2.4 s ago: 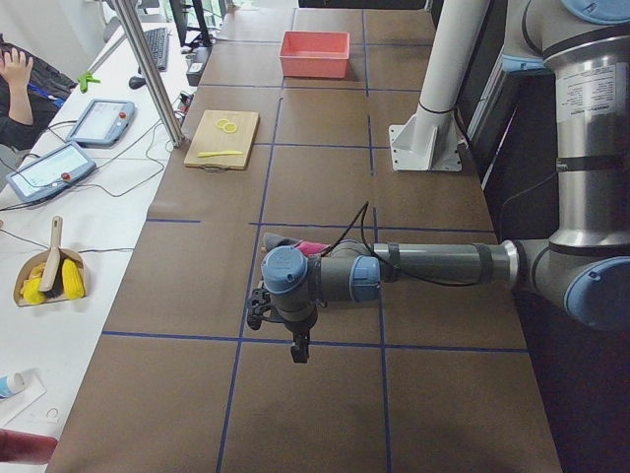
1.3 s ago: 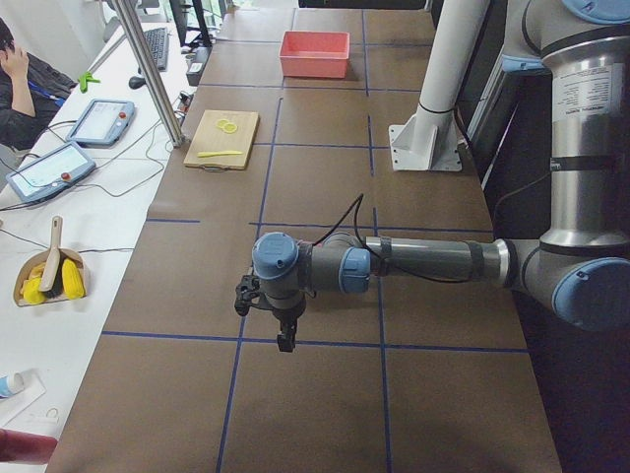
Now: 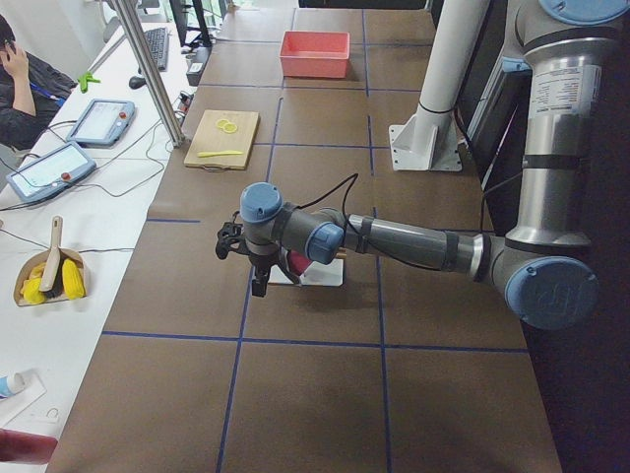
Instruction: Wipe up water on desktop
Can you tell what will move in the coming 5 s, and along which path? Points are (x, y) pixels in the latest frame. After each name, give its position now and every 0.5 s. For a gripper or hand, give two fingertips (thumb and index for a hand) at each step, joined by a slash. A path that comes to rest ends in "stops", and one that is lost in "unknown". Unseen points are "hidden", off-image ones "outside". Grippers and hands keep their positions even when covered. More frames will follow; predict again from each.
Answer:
grey and pink cloth: (295, 257) (295, 257) (295, 257) (295, 257) (295, 257) (294, 255) (293, 250) (283, 222) (276, 190) (285, 155) (292, 135)
human hand: (23, 51)/(14, 41) (21, 51)/(12, 43) (19, 51)/(10, 45) (36, 63)/(22, 64) outside outside outside outside outside outside outside
robot's left gripper: (264, 288)/(271, 259) (281, 259)/(282, 232) (284, 262)/(286, 236) (286, 261)/(286, 243) (286, 256)/(287, 249) (286, 249)/(286, 248) (287, 241)/(287, 239) (281, 216)/(281, 215) (276, 175)/(276, 173) (287, 134)/(286, 133) (293, 104)/(292, 103)
robot's right gripper: (327, 6)/outside (327, 6)/outside (327, 7)/outside (327, 7)/outside (327, 7)/outside (327, 7)/outside (326, 7)/outside (321, 8)/(316, 1) (310, 22)/(299, 16) (301, 40)/(286, 35) (305, 60)/(288, 54)

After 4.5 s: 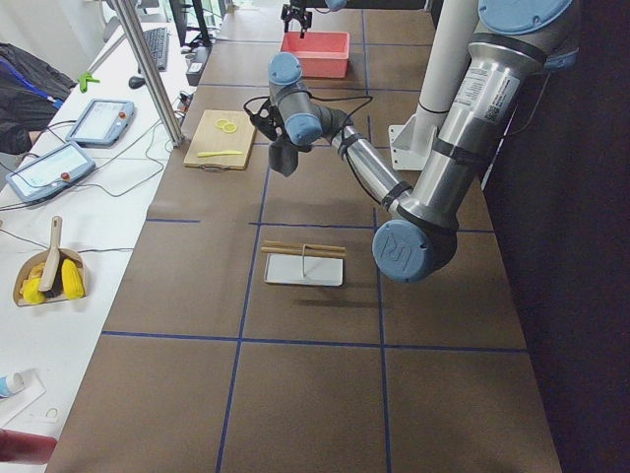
grey and pink cloth: (285, 156) (292, 136) (299, 116) (305, 99) (308, 97) (311, 96) (311, 96) (311, 96) (311, 95) (310, 93) (308, 89)
robot's left gripper: (286, 136)/(285, 135) (293, 105)/(292, 105) (300, 86)/(299, 86) (306, 77)/(305, 77) (311, 74)/(310, 74) (312, 73)/(311, 73) (312, 72)/(311, 72) (313, 72)/(311, 71) (325, 79)/(303, 68) (320, 110)/(303, 91) (317, 145)/(309, 124)
robot's right gripper: (301, 39)/(286, 33) (305, 59)/(287, 53) (316, 75)/(297, 70) (323, 83)/(302, 77) (325, 83)/(305, 77) (326, 84)/(306, 78) (318, 86)/(312, 84) (315, 85)/(314, 85) (315, 85)/(314, 85) (315, 87)/(314, 86) (312, 79)/(311, 79)

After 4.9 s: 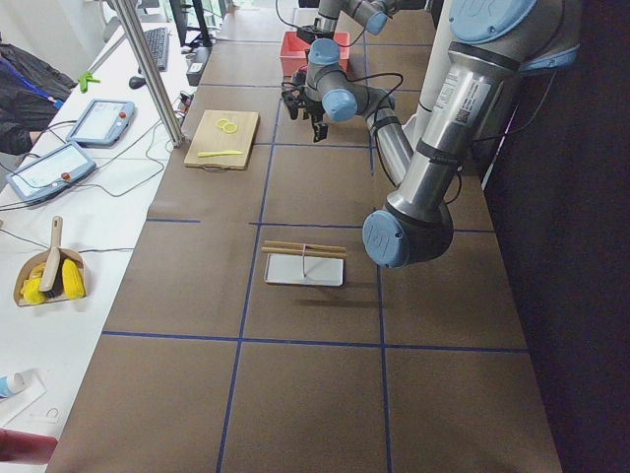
grey and pink cloth: (308, 90) (308, 86) (308, 82) (310, 82) (314, 87) (318, 91) (319, 101) (318, 114) (318, 127) (318, 112) (319, 93)
robot's left gripper: (316, 140)/(306, 119) (316, 168)/(318, 149) (297, 213)/(308, 193) (285, 284)/(296, 255) (281, 313)/(292, 280) stops
robot's right gripper: (312, 81)/(311, 80) (312, 75)/(311, 74) (312, 74)/(311, 73) (312, 84)/(312, 83) (322, 100)/(322, 99) (323, 94)/(323, 93) (322, 88)/(322, 87) (320, 111)/(320, 110) (318, 130)/(318, 129) (320, 119)/(320, 118) (320, 89)/(320, 88)

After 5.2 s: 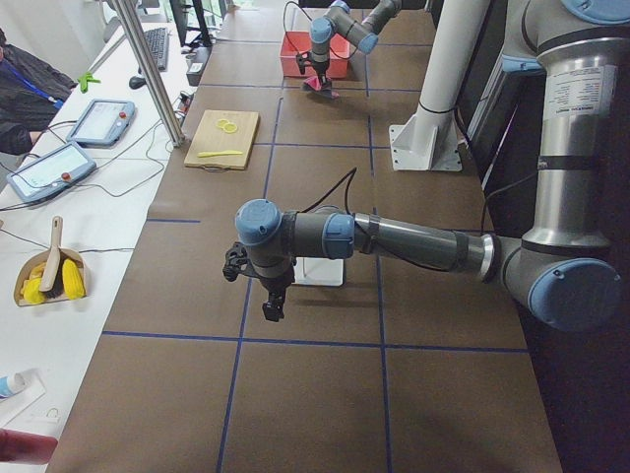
grey and pink cloth: (319, 87) (313, 93) (308, 99) (308, 86) (313, 53) (318, 28) (320, 29) (317, 51) (316, 57) stops
robot's left gripper: (281, 316)/(291, 283) (287, 329)/(295, 295) (287, 333)/(295, 299) (284, 330)/(293, 296) (281, 331)/(290, 297) (282, 331)/(291, 297) (282, 332)/(291, 298) (282, 332)/(291, 298) (282, 333)/(292, 299) (284, 334)/(293, 300) (287, 337)/(296, 303)
robot's right gripper: (321, 86)/(321, 85) (317, 94)/(316, 93) (312, 105)/(311, 104) (306, 88)/(306, 87) (312, 46)/(312, 46) (321, 23)/(321, 22) (322, 24)/(321, 23) (323, 26)/(320, 18) (324, 20)/(320, 12) (331, 5)/outside (335, 2)/outside

